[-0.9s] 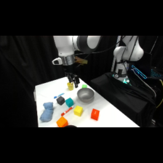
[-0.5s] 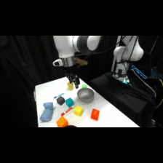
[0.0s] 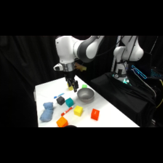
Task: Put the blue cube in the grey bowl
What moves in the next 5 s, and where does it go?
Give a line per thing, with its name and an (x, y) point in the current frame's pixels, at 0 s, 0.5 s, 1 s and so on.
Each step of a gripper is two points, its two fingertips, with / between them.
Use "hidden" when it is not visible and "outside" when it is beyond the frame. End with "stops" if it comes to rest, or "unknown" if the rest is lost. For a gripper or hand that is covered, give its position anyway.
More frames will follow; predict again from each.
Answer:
teal blue cube: (70, 102) (70, 102) (70, 102) (70, 102) (70, 102) (70, 102) (69, 103) (70, 102) (71, 98) (73, 93) (75, 89)
gripper: (70, 86)/(75, 91) (68, 90)/(72, 96) (68, 93)/(72, 99) (68, 96)/(72, 102) (68, 97)/(72, 103) (68, 99)/(72, 104) (68, 100)/(71, 105) (69, 100)/(70, 104) (69, 97)/(70, 100) (69, 91)/(71, 94) (74, 87)/(76, 90)

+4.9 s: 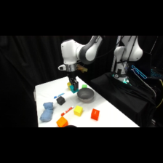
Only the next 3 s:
teal blue cube: (74, 89) (78, 89) (81, 90) (83, 91) (84, 94) stops
gripper: (73, 87)/(75, 90) (79, 86)/(82, 89) (82, 86)/(84, 89) (82, 90)/(84, 93) (82, 91)/(86, 95) (82, 88)/(87, 93) (82, 82)/(87, 86)

